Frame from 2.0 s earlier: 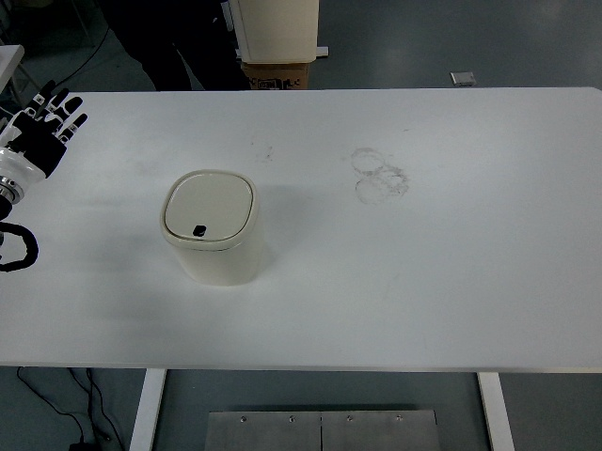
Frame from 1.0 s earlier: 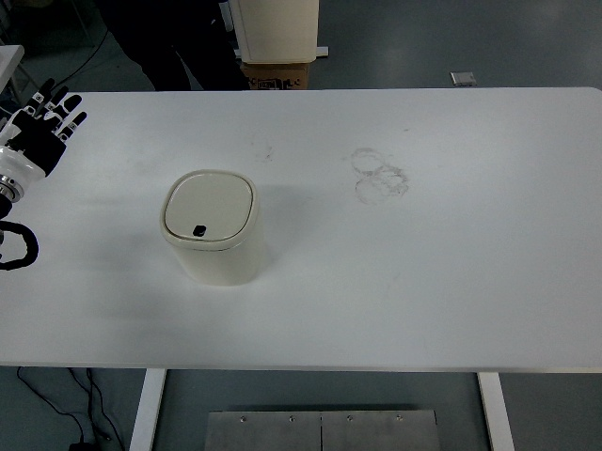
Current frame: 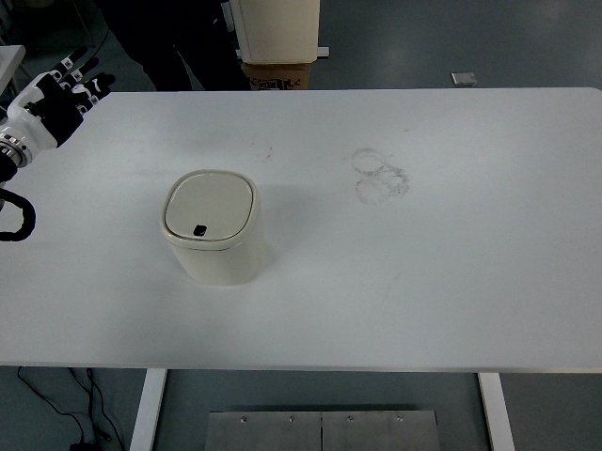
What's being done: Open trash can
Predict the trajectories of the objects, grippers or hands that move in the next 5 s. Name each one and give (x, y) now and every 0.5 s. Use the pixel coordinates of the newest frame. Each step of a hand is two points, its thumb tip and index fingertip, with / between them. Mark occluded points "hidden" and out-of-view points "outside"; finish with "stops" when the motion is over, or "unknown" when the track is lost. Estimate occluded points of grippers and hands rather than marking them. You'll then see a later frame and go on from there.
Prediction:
black and white robot hand: (112, 78)/(85, 50) (146, 90)/(126, 49) (184, 130)/(184, 75) (215, 161)/(234, 97) (211, 191)/(257, 124) (188, 206)/(245, 142) (181, 209)/(238, 145) (178, 213)/(234, 149) (176, 212)/(232, 149) (174, 212)/(231, 150) (166, 210)/(225, 149)

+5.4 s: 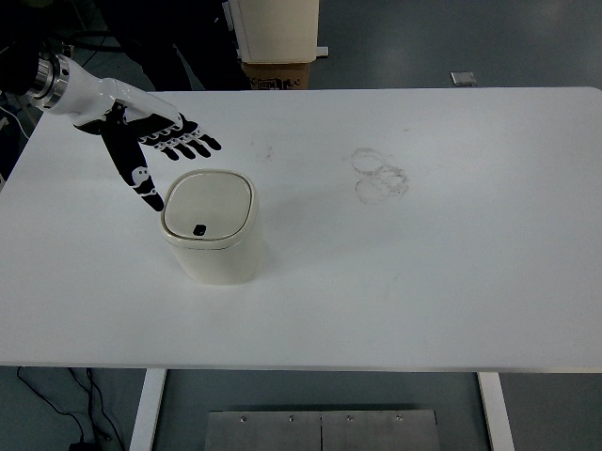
cream trash can lid: (209, 206) (209, 206) (209, 206) (209, 206) (209, 206) (207, 185) (205, 151) stops
black and white robot hand: (160, 209)/(219, 148) (171, 231)/(235, 172) (177, 250)/(245, 192) (177, 262)/(243, 204) (177, 266)/(242, 208) (186, 227)/(245, 167) (199, 139)/(239, 71) (173, 93)/(189, 29) (121, 80)/(110, 35) (80, 82)/(57, 57) (51, 95)/(28, 85)

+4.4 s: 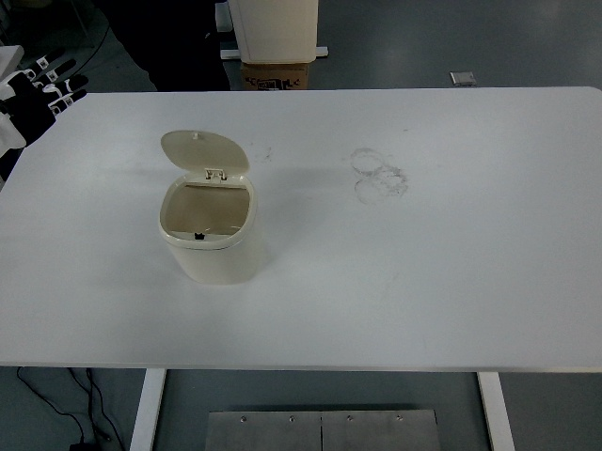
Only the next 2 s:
black and white robot hand: (86, 80)/(63, 52) (51, 93)/(28, 83) (51, 104)/(29, 94) (51, 114)/(29, 105) (52, 125)/(29, 116)

